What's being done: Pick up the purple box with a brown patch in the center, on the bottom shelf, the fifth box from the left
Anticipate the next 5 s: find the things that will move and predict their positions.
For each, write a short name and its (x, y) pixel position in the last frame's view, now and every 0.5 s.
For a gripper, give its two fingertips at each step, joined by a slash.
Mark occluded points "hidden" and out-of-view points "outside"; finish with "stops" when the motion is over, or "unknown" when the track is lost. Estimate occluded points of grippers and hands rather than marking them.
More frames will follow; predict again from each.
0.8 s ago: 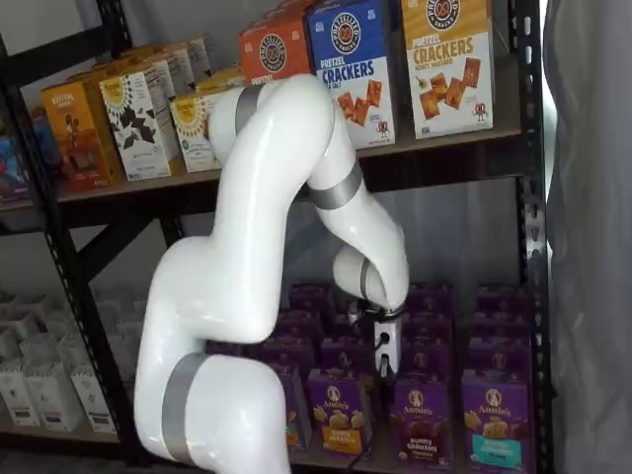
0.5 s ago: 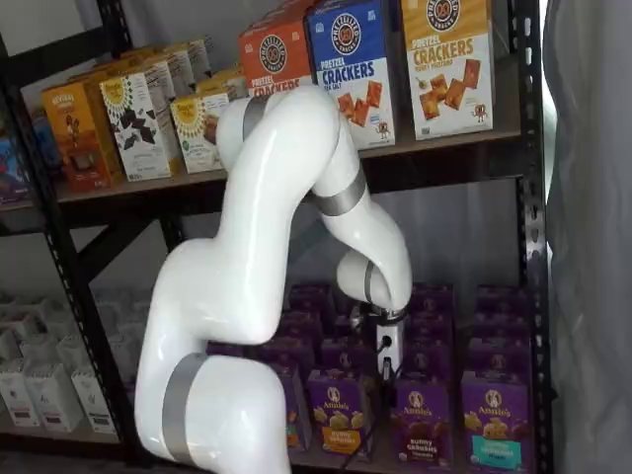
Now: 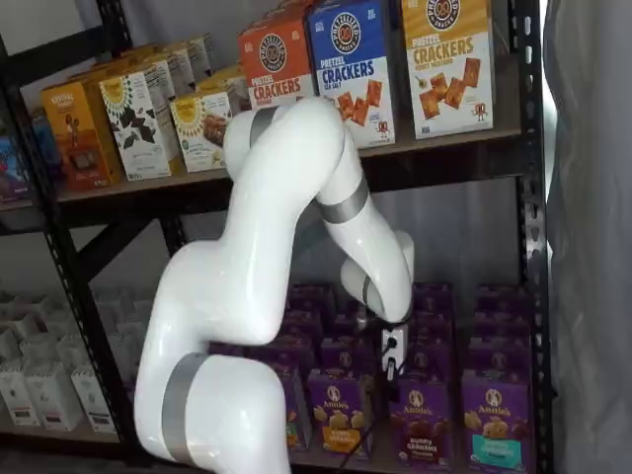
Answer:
purple chocolate Bunny Grahams box: (422, 422) (422, 422) (422, 422) (422, 422) (422, 422) (422, 422) (422, 422) (421, 422) (417, 423) (409, 425) (397, 427)
gripper: (392, 397)/(396, 363) (403, 396)/(407, 363) (410, 406)/(413, 374) (412, 411)/(415, 378) (410, 411)/(412, 383) (410, 410)/(412, 385) (410, 409)/(411, 389) (410, 407)/(411, 392) (408, 406)/(409, 393) (400, 406)/(402, 393) (387, 409)/(389, 395)

